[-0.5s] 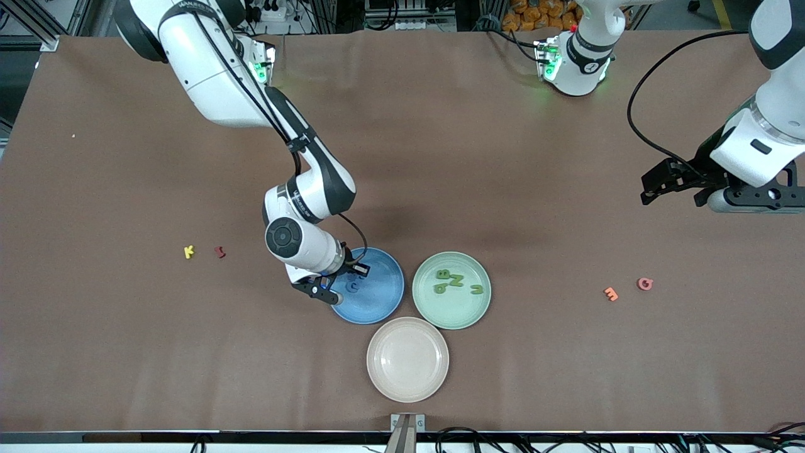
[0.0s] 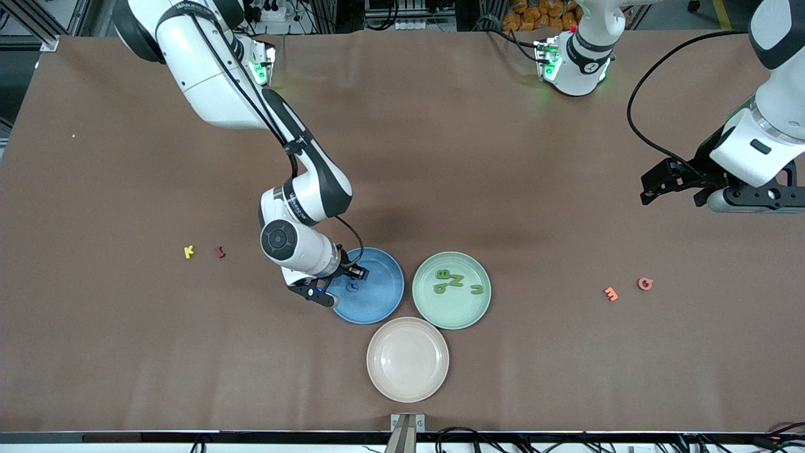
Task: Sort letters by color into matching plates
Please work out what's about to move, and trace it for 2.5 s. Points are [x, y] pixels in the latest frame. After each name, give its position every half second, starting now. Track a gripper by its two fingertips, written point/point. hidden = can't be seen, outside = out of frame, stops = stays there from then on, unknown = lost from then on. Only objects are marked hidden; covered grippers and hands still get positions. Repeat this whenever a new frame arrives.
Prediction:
robot's right gripper: [346, 267]/[364, 274] [339, 267]/[361, 274] [285, 251]/[310, 255] [191, 202]/[222, 201] [119, 174]/[163, 169] [45, 180]/[103, 170]

